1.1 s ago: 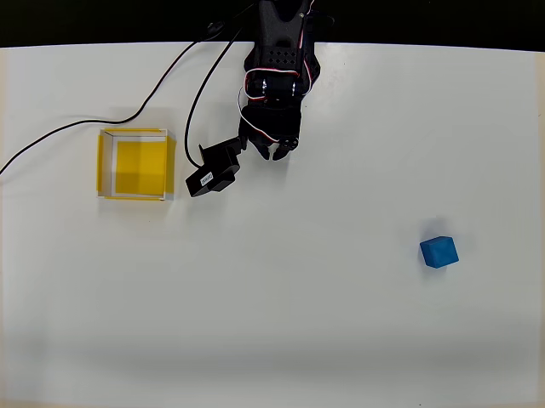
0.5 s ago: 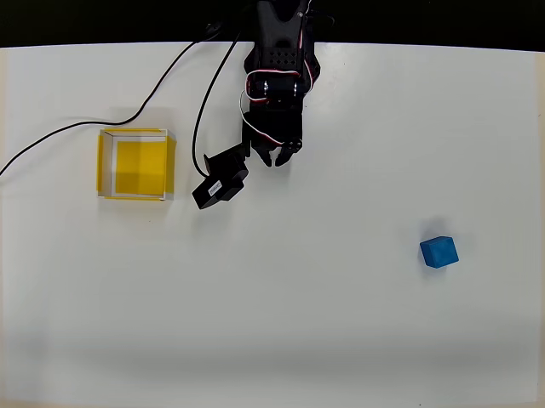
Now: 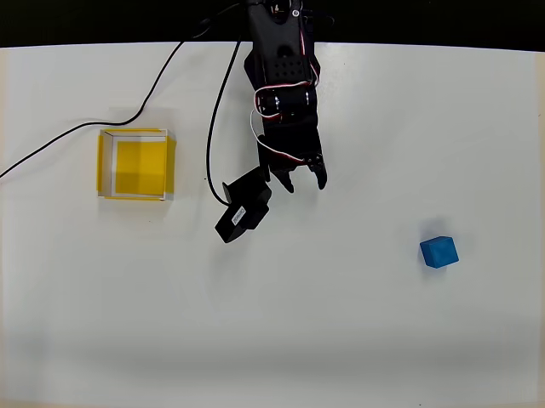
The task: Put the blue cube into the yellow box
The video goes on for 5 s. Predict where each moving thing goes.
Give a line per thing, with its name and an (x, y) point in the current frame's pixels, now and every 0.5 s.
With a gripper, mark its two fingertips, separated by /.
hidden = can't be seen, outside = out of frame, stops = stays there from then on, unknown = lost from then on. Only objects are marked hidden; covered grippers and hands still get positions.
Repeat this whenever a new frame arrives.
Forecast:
blue cube: (439, 252) (439, 252) (439, 252) (439, 252) (439, 252) (434, 257) (404, 269) (308, 276) (186, 209) (138, 166) (124, 158)
gripper: (294, 194)/(317, 191) (349, 255)/(389, 245) (393, 280)/(446, 261) (406, 270)/(456, 254) (414, 272)/(456, 259) (424, 268)/(449, 258) (400, 282)/(422, 272) (288, 293)/(317, 291) (165, 213)/(188, 227) (126, 165)/(144, 184) (110, 153)/(125, 173)

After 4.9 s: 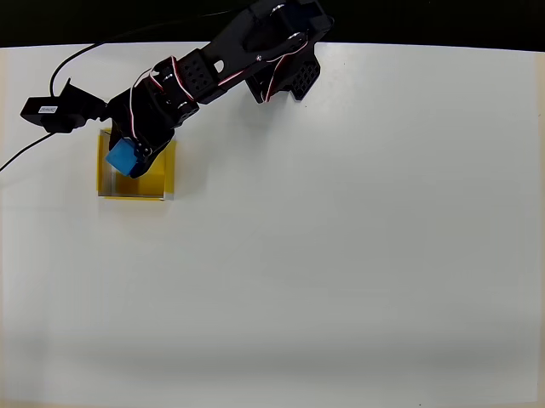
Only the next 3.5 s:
blue cube: (123, 157) (125, 159) (130, 159) (137, 158) (143, 157) stops
gripper: (111, 154)/(127, 174) (114, 155)/(128, 175) (121, 153)/(139, 180) (134, 183)/(147, 195) (227, 211)/(227, 211) (256, 179)/(256, 179) (263, 157)/(263, 157) (265, 158)/(265, 158)

